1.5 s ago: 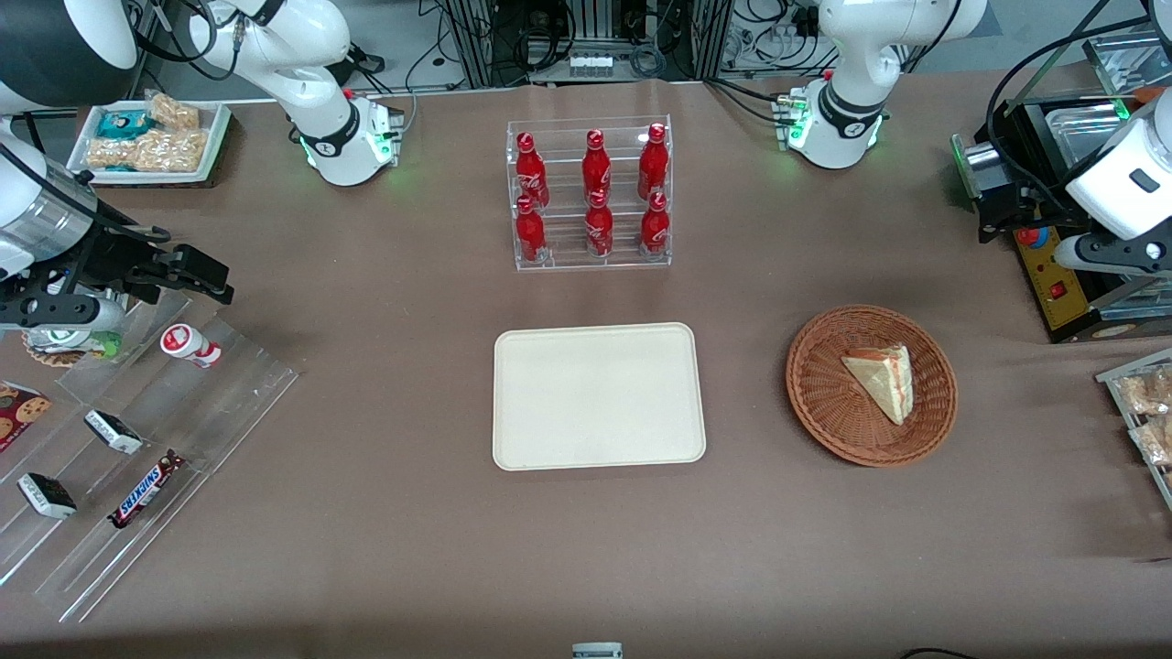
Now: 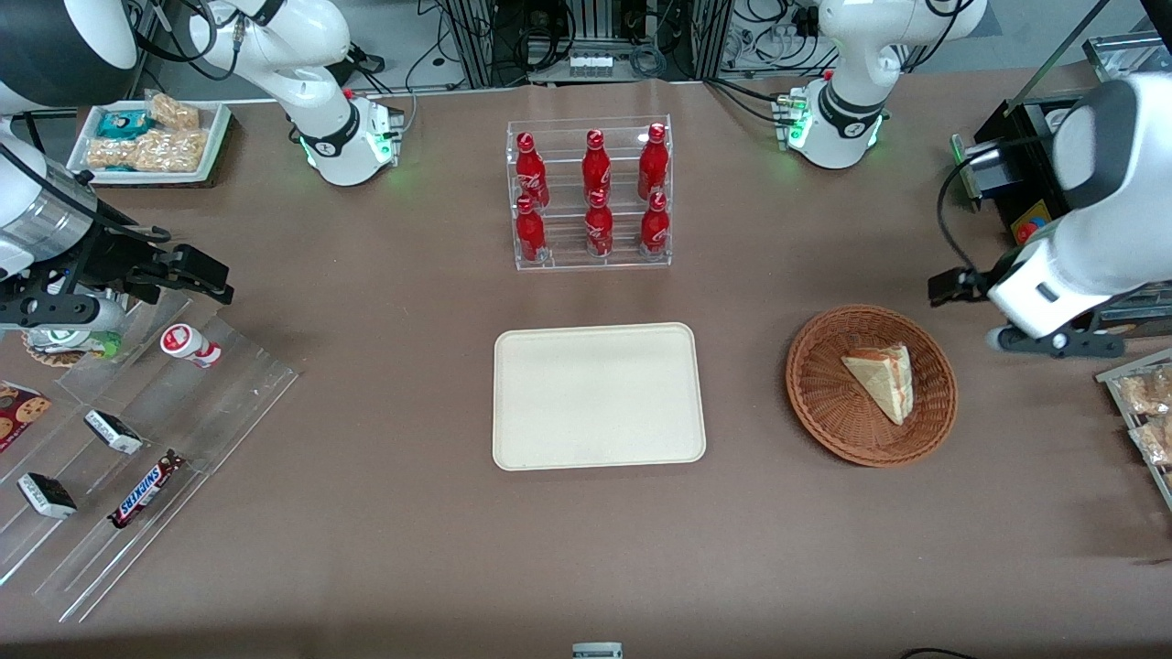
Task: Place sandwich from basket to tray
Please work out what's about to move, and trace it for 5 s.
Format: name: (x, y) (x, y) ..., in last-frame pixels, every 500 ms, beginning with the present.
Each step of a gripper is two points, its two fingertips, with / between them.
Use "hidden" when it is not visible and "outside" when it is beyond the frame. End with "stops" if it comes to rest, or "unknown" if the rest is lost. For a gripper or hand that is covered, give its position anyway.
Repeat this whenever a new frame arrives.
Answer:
triangular sandwich: (885, 381) (885, 381) (885, 381) (885, 381) (872, 384) (793, 392) (678, 402) (599, 392) stops
gripper: (936, 299)/(1003, 303) (891, 341)/(947, 339) (877, 366)/(918, 342) (871, 377)/(903, 350) (883, 370)/(893, 363) (793, 372)/(801, 369) (658, 384)/(666, 383) (598, 369)/(605, 369) (582, 377)/(610, 375) (620, 351)/(677, 338) (746, 370)/(806, 351)

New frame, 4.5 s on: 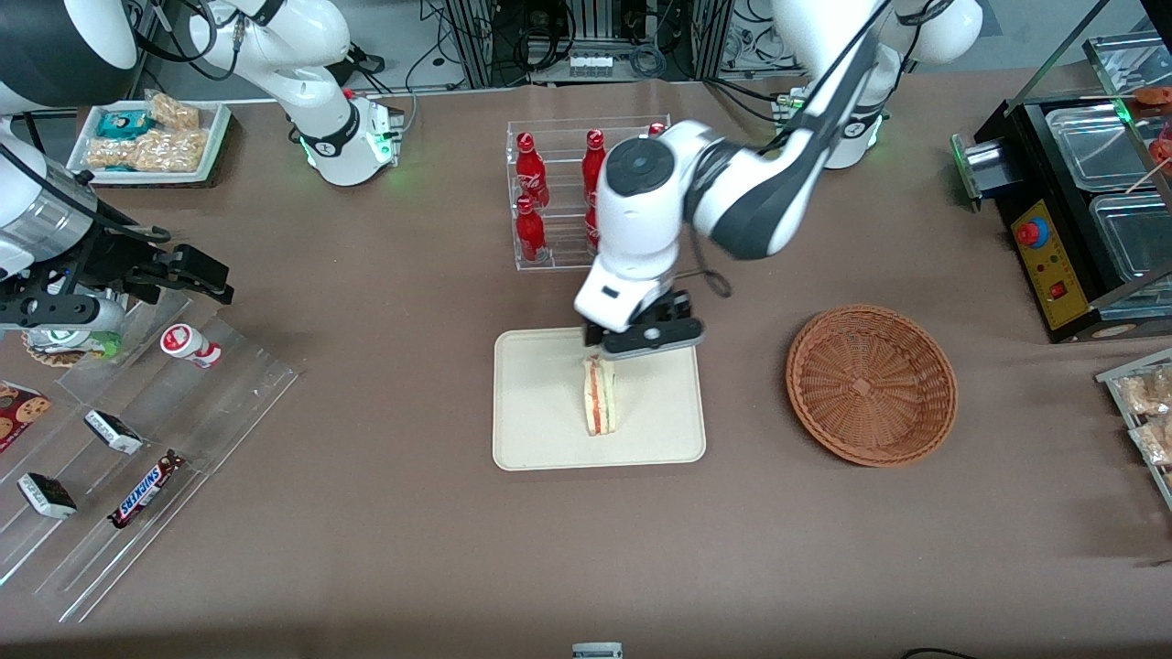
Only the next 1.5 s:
gripper: (610, 353)/(668, 341) (732, 371)/(792, 351) (868, 339)/(933, 325) (931, 281)/(1003, 281)

